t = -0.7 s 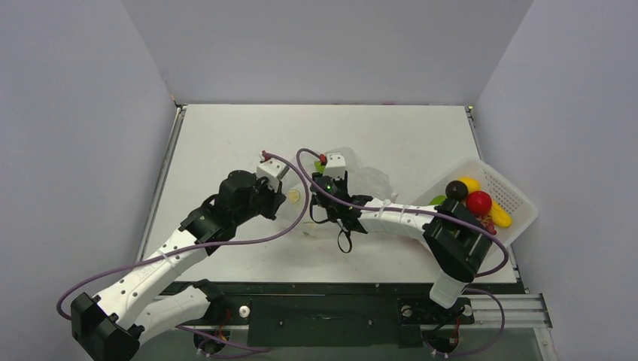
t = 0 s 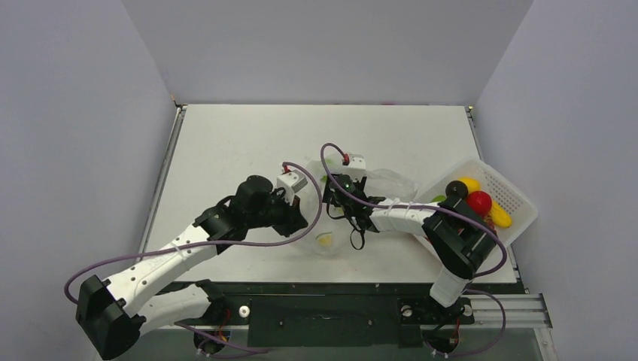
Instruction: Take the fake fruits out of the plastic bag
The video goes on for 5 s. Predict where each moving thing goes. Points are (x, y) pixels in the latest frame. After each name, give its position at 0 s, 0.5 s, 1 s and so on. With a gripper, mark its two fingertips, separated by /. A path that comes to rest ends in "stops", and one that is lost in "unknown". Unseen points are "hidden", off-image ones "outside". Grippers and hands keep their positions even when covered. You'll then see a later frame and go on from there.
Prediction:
clear plastic bag with lemon print: (347, 202) (339, 207) (331, 202) (324, 197) (317, 195) (312, 195) (315, 195) (320, 198) (325, 200) (317, 197) (309, 193)
round green fake fruit: (328, 179) (318, 185) (312, 182) (302, 178) (292, 177) (285, 180) (293, 179) (306, 177) (320, 176) (309, 172) (295, 169)
robot's left gripper: (308, 225)/(308, 225) (296, 251)/(296, 251) (295, 231)/(295, 231) (301, 236)/(301, 236) (302, 236)/(302, 236) (298, 234)/(298, 234) (289, 231)/(289, 231) (323, 251)/(323, 251) (289, 235)/(289, 235) (294, 237)/(294, 237) (296, 236)/(296, 236)
robot's right gripper: (327, 190)/(343, 192) (319, 197)/(338, 198) (312, 188)/(326, 192) (304, 176)/(320, 184) (289, 172)/(305, 180) (291, 173)/(294, 174) (315, 176)/(318, 177) (320, 195)/(335, 199) (315, 187)/(330, 192) (310, 171)/(323, 181) (289, 166)/(305, 173)

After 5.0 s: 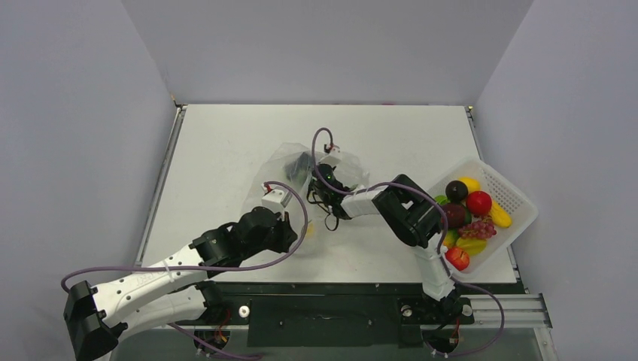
clear plastic bag with lemon print: (308, 192) (310, 191) (312, 190) (315, 185) (311, 170) (304, 161) stops
round green fake fruit: (294, 169) (304, 173) (314, 178) (320, 194) (317, 198) (350, 190) (406, 181) (439, 198) (453, 234) (452, 237) (461, 236)
robot's left gripper: (297, 236)/(297, 236) (296, 232)/(296, 232) (290, 232)/(290, 232) (285, 222)/(285, 222) (269, 179)/(269, 179) (253, 162)/(253, 162) (232, 168)/(251, 165) (204, 153)/(230, 150) (223, 153)/(249, 154) (229, 153)/(254, 155) (235, 154)/(261, 158)
robot's right gripper: (285, 167)/(303, 174) (282, 165)/(295, 169) (302, 170)/(316, 173) (310, 190)/(323, 192) (304, 197)/(317, 196) (323, 184)/(335, 181) (389, 167)/(404, 170) (447, 179)/(461, 191) (475, 206)/(486, 221) (476, 200)/(492, 221) (455, 177)/(478, 195)

